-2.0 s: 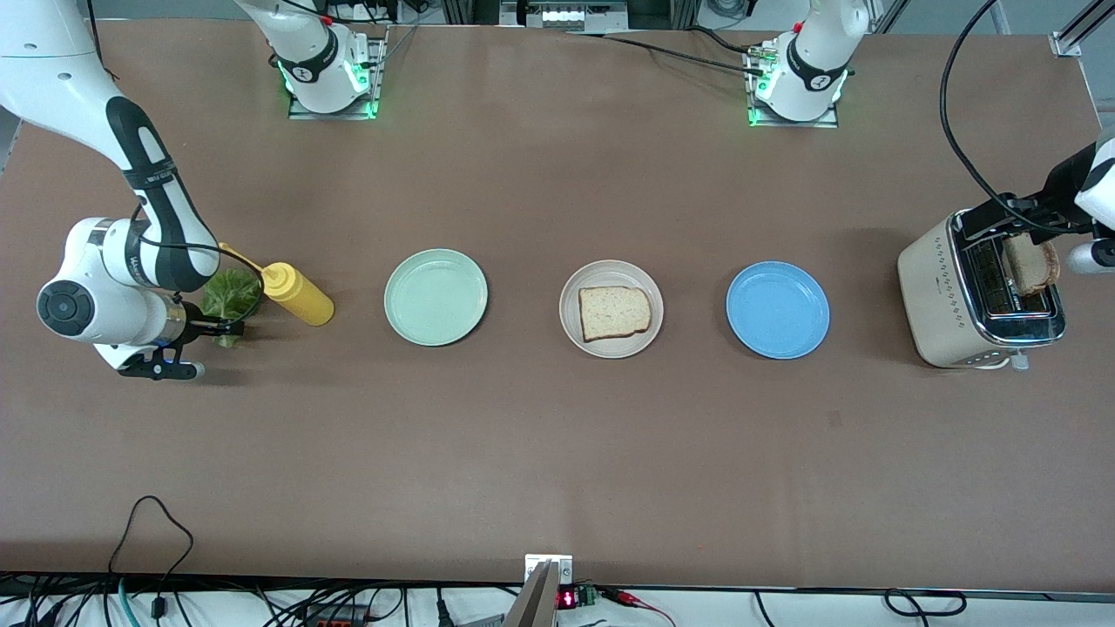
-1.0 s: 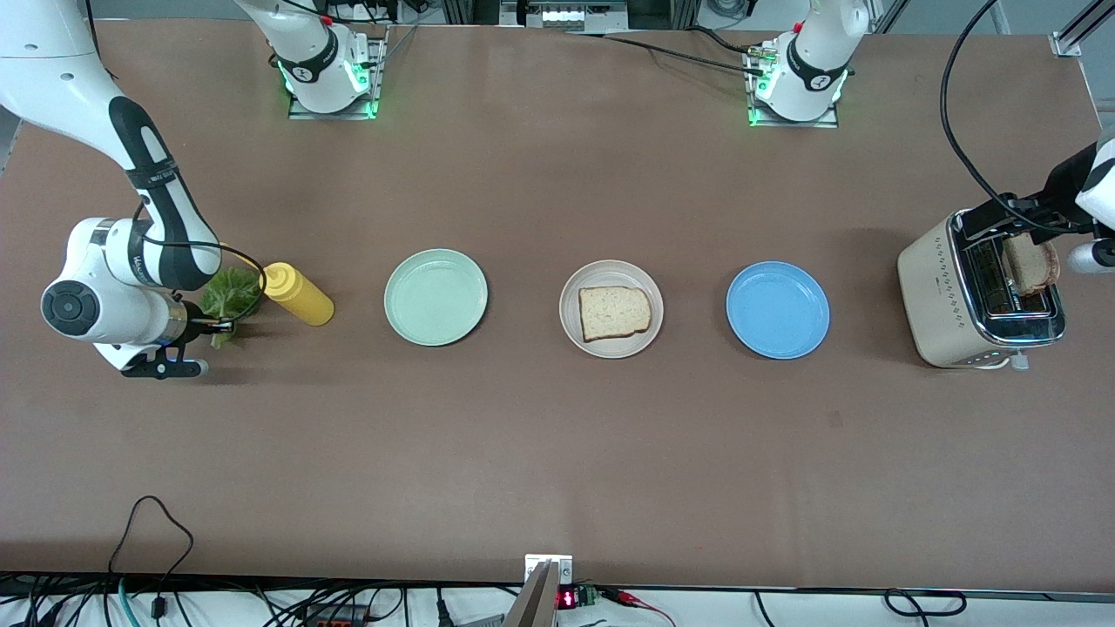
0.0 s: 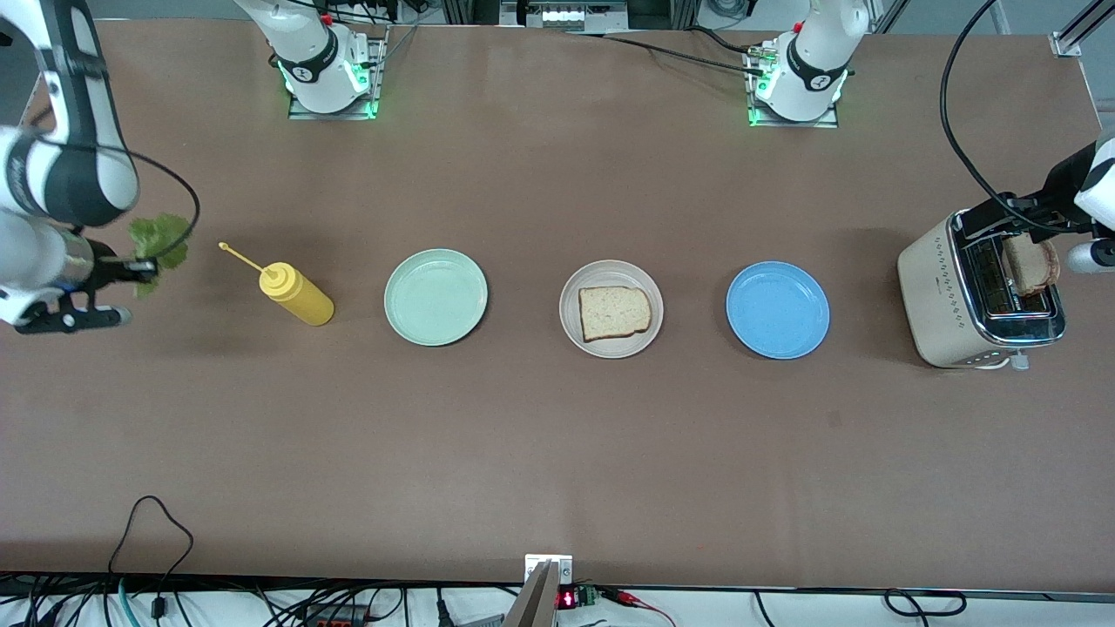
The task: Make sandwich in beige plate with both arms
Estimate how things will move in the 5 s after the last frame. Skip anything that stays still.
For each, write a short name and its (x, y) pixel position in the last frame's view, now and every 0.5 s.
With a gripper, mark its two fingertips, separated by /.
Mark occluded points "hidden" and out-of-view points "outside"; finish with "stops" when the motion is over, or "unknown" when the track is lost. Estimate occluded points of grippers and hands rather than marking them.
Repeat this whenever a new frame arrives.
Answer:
green lettuce leaf: (159, 244) (181, 212) (247, 192) (374, 202) (511, 223) (584, 263) (613, 291) (625, 300) (629, 307) (622, 315) (620, 317)
robot's right gripper: (144, 280)/(146, 280) (134, 225)/(136, 225) (222, 225)/(224, 225) (346, 231)/(348, 231) (478, 243)/(479, 244) (552, 270)/(552, 272) (575, 304)/(576, 306) (592, 302)/(593, 304) (593, 311)/(593, 313) (590, 300)/(597, 325) (588, 289)/(600, 331)

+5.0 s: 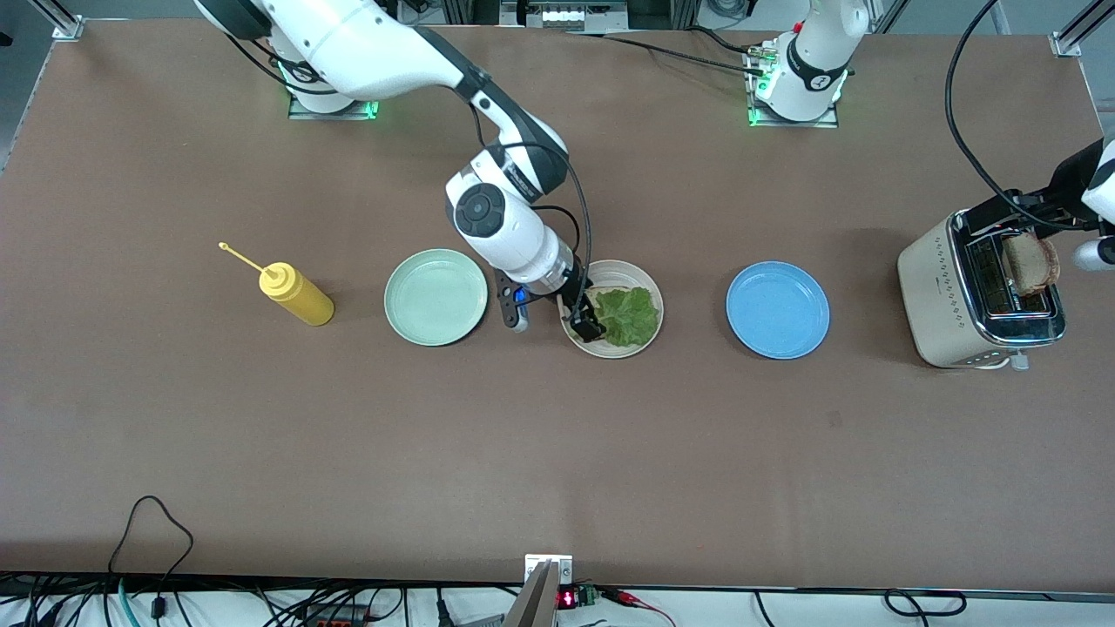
slice of white bread: (1030, 265) (1030, 265) (1030, 265) (1028, 265) (1026, 265) (1023, 265) (1017, 258) (1007, 238) (997, 218) (903, 230) (780, 254)
robot's left gripper: (964, 238)/(1032, 233) (957, 255)/(1022, 249) (1028, 260)/(1093, 247) (1047, 261)/(1102, 251) (1029, 272)/(1076, 265) (1018, 272)/(1050, 267) (1028, 272)/(1034, 271) (1071, 256)/(1077, 256) (1048, 220)/(1054, 221) (908, 227)/(913, 229) (790, 258)/(794, 260)
robot's right gripper: (588, 289)/(600, 331) (524, 269)/(550, 312) (376, 262)/(423, 286) (182, 254)/(241, 257) (61, 230)/(129, 238) (71, 222)/(137, 229) (79, 223)/(147, 229) (88, 226)/(159, 231) (83, 226)/(154, 232) (86, 238)/(157, 243) (93, 237)/(163, 241)

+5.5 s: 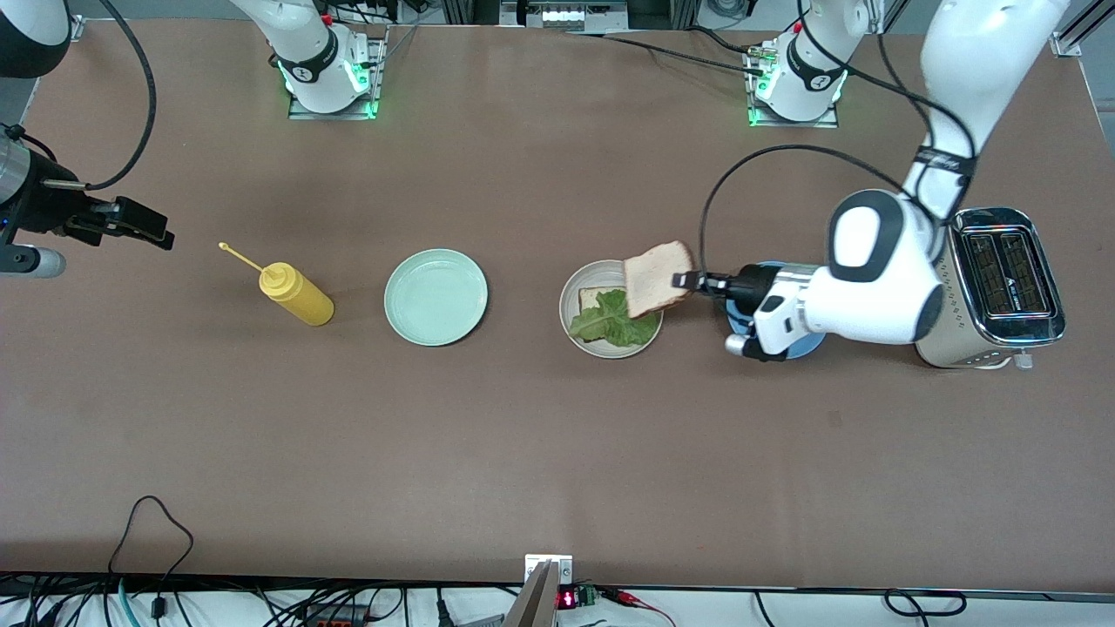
slice of white bread: (657, 279) (625, 312) (603, 304) (607, 298) (610, 293) (611, 290) (611, 294) (610, 299) stops
robot's left gripper: (673, 280)/(676, 281) (638, 315)/(641, 315) (616, 305)/(618, 305) (626, 298)/(628, 299) (630, 297)/(632, 298) (628, 291)/(630, 293) (627, 293)/(629, 295) (626, 301)/(628, 303) (627, 300)/(638, 311) (653, 312)/(664, 326) (669, 316)/(678, 328)

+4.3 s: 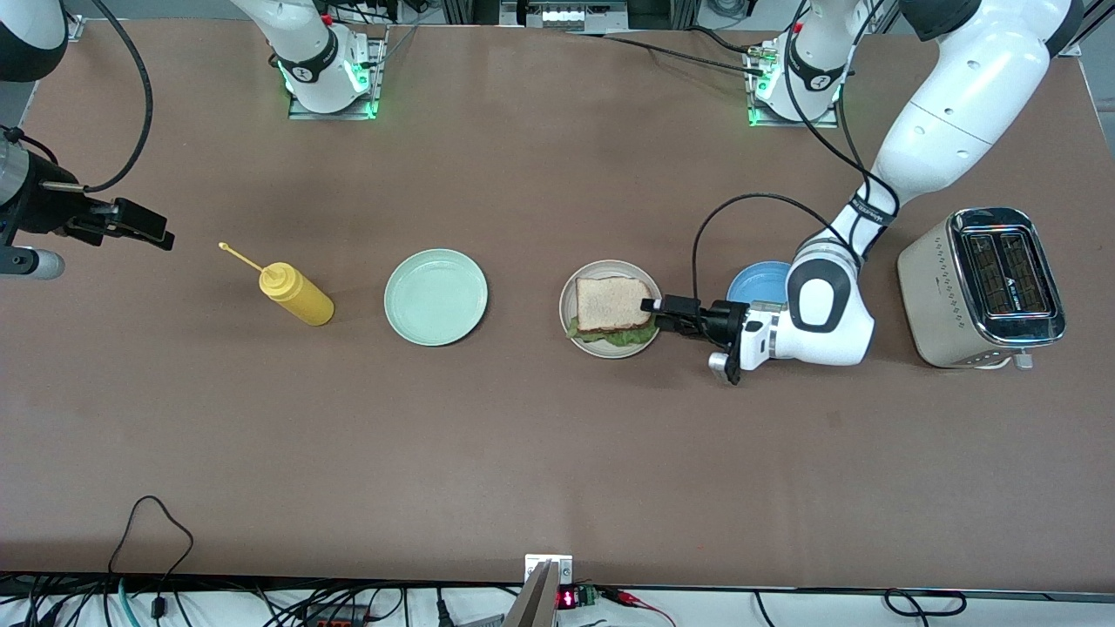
robot's left gripper: (641, 305)/(653, 321) (665, 314)/(674, 328) (672, 313)/(685, 323) (693, 300)/(716, 308) (742, 281)/(782, 290) (848, 279)/(906, 286) (912, 295)/(980, 293) (996, 271)/(1069, 265) (974, 253)/(1044, 248) (967, 259)/(1037, 254) (962, 261)/(1030, 254)

